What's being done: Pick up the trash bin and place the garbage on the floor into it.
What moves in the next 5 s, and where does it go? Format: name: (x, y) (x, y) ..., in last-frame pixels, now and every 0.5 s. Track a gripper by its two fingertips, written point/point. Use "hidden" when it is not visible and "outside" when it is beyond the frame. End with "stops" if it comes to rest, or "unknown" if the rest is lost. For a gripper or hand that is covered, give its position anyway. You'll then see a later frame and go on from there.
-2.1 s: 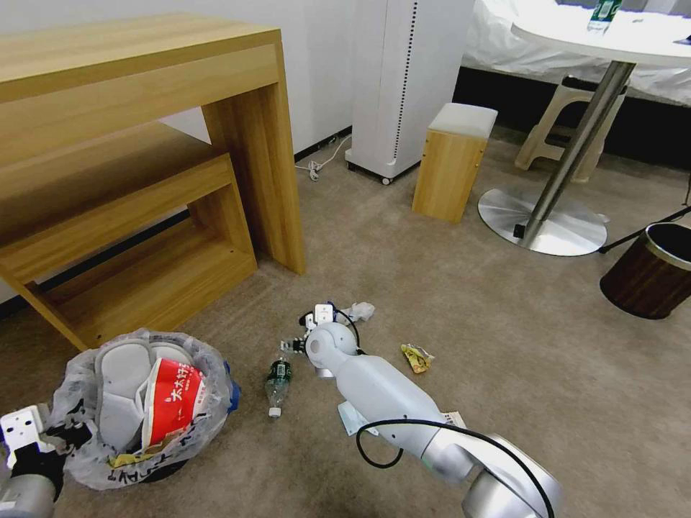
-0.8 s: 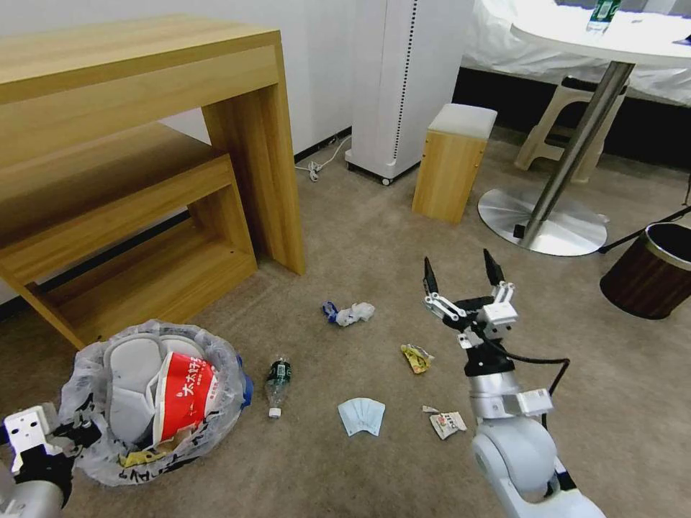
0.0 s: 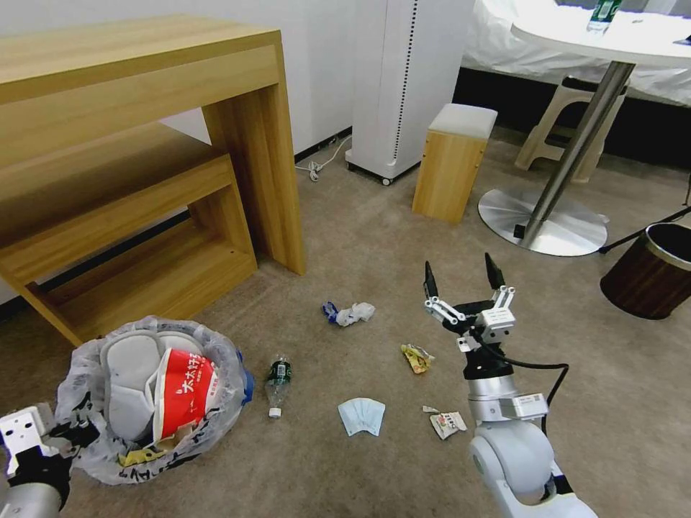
trash bin with plastic liner: (153, 400) (152, 400) (148, 400) (142, 399) (126, 403) (105, 409) (105, 415) (111, 419) (117, 421) stops
plastic bottle with green label: (278, 386) (275, 400) (274, 416) (273, 422) stops
light blue face mask: (362, 417) (362, 433) (363, 450) (364, 458) stops
white snack wrapper: (446, 423) (448, 440) (453, 459) hidden hidden (456, 466) stops
robot's left gripper: (86, 396)/(88, 395) (85, 396)/(87, 395) (79, 394)/(80, 394) (75, 392)/(77, 391) (44, 399)/(46, 398) (28, 407)/(30, 407) (32, 414)/(34, 413) (39, 416)/(40, 416) (45, 419)/(47, 418) (50, 418)/(51, 418) (52, 419)/(53, 418)
robot's right gripper: (488, 257)/(428, 265) (464, 263)/(409, 273) (423, 259)/(374, 270) (348, 287)/(309, 289) (316, 351)/(277, 353) (291, 380)/(250, 384) (314, 387)/(277, 389) (305, 388)/(269, 393) (293, 388)/(258, 397) (298, 398)/(263, 407) (296, 402)/(262, 412)

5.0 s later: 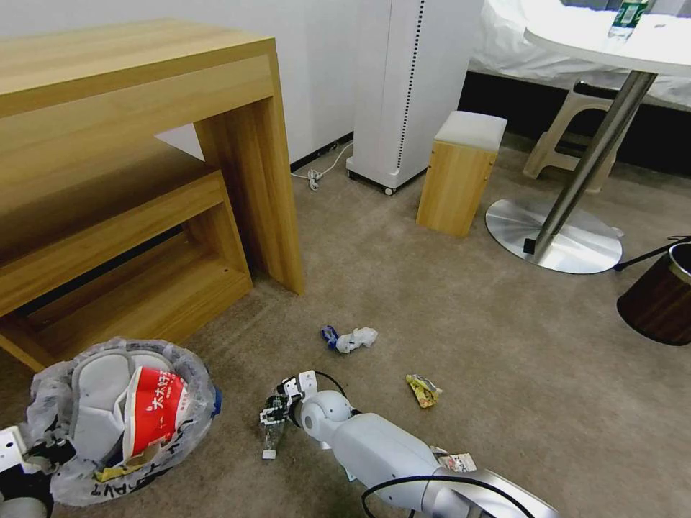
trash bin with plastic liner: (122, 421) (124, 421) (137, 421) (151, 421) (163, 419) (170, 420) (171, 421) (169, 421) (179, 423) (194, 430) (203, 435)
plastic bottle with green label: (273, 422) (276, 422) (271, 352) (266, 283) (177, 319) (125, 369) (134, 378) (117, 405) (141, 428) (168, 444) (178, 450)
robot's left gripper: (52, 419)/(53, 418) (54, 418)/(56, 418) (60, 418)/(61, 418) (83, 416)/(84, 415) (101, 406)/(102, 406) (117, 411)/(118, 411) (115, 411)/(116, 411) (111, 411)/(112, 411) (112, 411)/(113, 411) (132, 411)/(134, 410) (148, 417)/(149, 417)
robot's right gripper: (296, 402)/(262, 412) (285, 409)/(267, 414) (257, 376)/(253, 377) (278, 281)/(274, 282) (150, 282)/(145, 285) (111, 363)/(106, 367) (134, 363)/(114, 377) (163, 336)/(114, 364) (306, 255)/(261, 258) (415, 343)/(373, 345) (399, 367)/(370, 396)

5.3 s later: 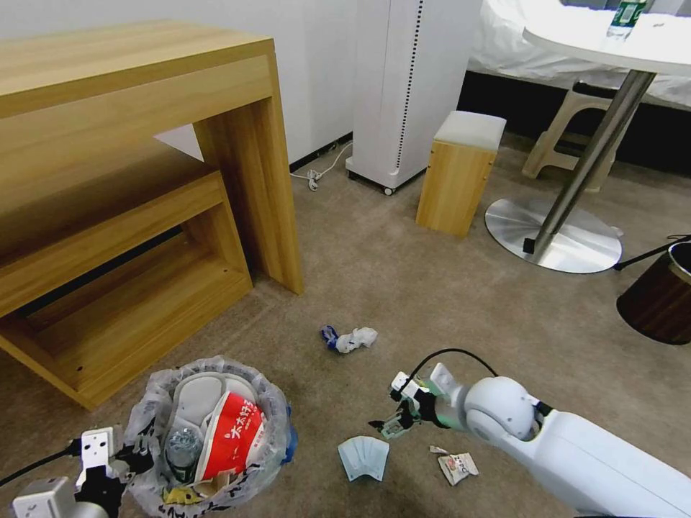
light blue face mask: (364, 458) (364, 458) (364, 458) (364, 458) (363, 458) (362, 453) (364, 447) (363, 413) (291, 327) (214, 387) (217, 403)
robot's left gripper: (152, 419)/(153, 419) (151, 427)/(152, 427) (147, 430)/(148, 430) (146, 434)/(147, 434) (144, 433)/(145, 432) (143, 433)/(144, 433) (142, 433)/(143, 433) (139, 432)/(140, 432) (147, 430)/(148, 429) (149, 426)/(150, 426) (153, 425)/(154, 425)
robot's right gripper: (394, 389)/(371, 424) (378, 413)/(357, 448) (383, 426)/(361, 460) (381, 442)/(358, 475) (375, 441)/(352, 474) (379, 448)/(359, 474) (376, 451)/(365, 466) (367, 444)/(365, 446) (302, 312)/(302, 312) (192, 410)/(192, 410) (228, 399)/(218, 416)

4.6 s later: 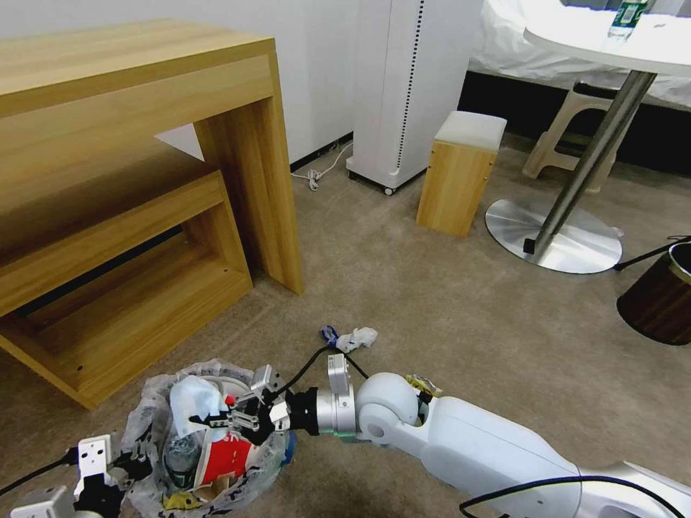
trash bin with plastic liner: (207, 440) (212, 442) (211, 442) (211, 442) (216, 442) (224, 444) (231, 451) (225, 453) stops
plastic bottle with green label: (181, 456) (186, 458) (185, 458) (185, 458) (190, 458) (197, 461) (203, 467) stops
light blue face mask: (199, 407) (221, 403) (228, 428) (232, 439) (239, 442) (246, 445) (252, 453) stops
robot's left gripper: (149, 426)/(150, 426) (153, 425)/(154, 425) (153, 425)/(154, 425) (153, 425)/(154, 425) (156, 423)/(158, 423) (166, 424)/(167, 424) (172, 432)/(173, 432) (168, 436)/(170, 435) stops
robot's right gripper: (194, 419)/(194, 420) (230, 396)/(217, 418) (238, 402)/(208, 445) (240, 363)/(204, 399) (367, 331)/(329, 345) (415, 384)/(375, 396) (438, 386)/(410, 415) (459, 422)/(455, 469) (481, 431)/(496, 480) (465, 426)/(476, 472) (457, 432)/(466, 477)

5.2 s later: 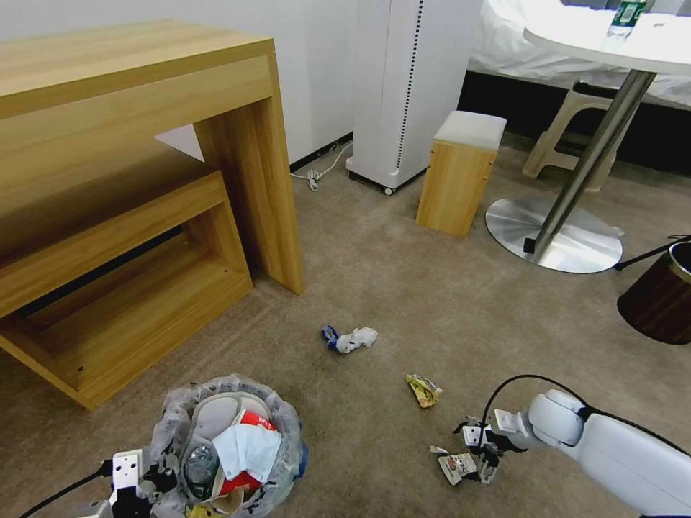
white snack wrapper: (456, 466) (456, 466) (454, 466) (454, 467) (456, 465) (443, 435) (408, 370) (373, 305) (265, 362) (219, 402) (224, 412)
robot's right gripper: (458, 433)/(466, 478) (448, 442)/(456, 487) (452, 446)/(460, 491) (447, 448)/(453, 488) (450, 457)/(456, 486) (457, 468)/(457, 471) (444, 447)/(444, 448) (374, 322)/(374, 322) (248, 348)/(248, 348) (214, 411)/(214, 412) (216, 406)/(209, 428)

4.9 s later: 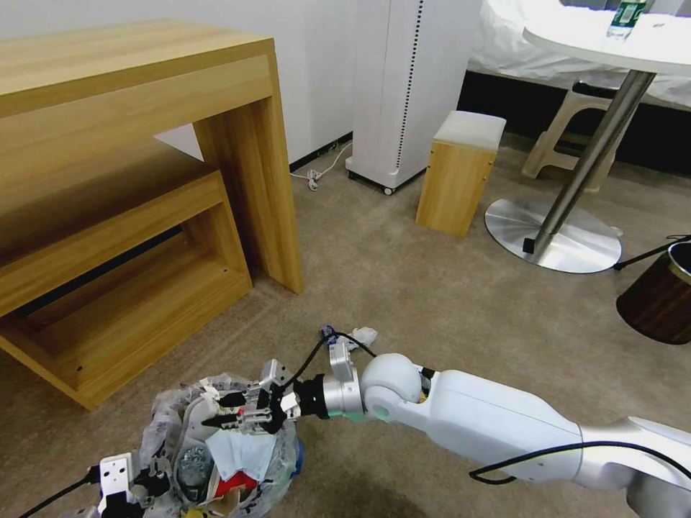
trash bin with plastic liner: (221, 453) (220, 453) (222, 447) (228, 439) (237, 438) (245, 436) (240, 438) (241, 439) stops
plastic bottle with green label: (194, 470) (192, 470) (195, 464) (200, 455) (208, 452) (216, 449) (213, 449) (215, 451) stops
light blue face mask: (241, 451) (240, 451) (241, 446) (246, 440) (254, 439) (262, 438) (258, 439) (261, 441) stops
white snack wrapper: (219, 405) (245, 444) (258, 438) (263, 435) (272, 436) (280, 438) (277, 439) (278, 441) stops
robot's left gripper: (161, 441)/(162, 441) (160, 440)/(161, 440) (163, 433)/(165, 433) (169, 421)/(171, 421) (184, 416)/(185, 416) (189, 412)/(190, 412) (184, 411)/(185, 411) (188, 415)/(189, 415) stops
robot's right gripper: (213, 406)/(207, 421) (226, 394)/(212, 441) (269, 316)/(241, 354) (387, 259)/(348, 273) (457, 280)/(413, 289) (495, 314)/(448, 318) (513, 330)/(466, 331) (509, 321)/(462, 314) (517, 315)/(465, 311) (518, 322)/(464, 318) (515, 326)/(462, 323)

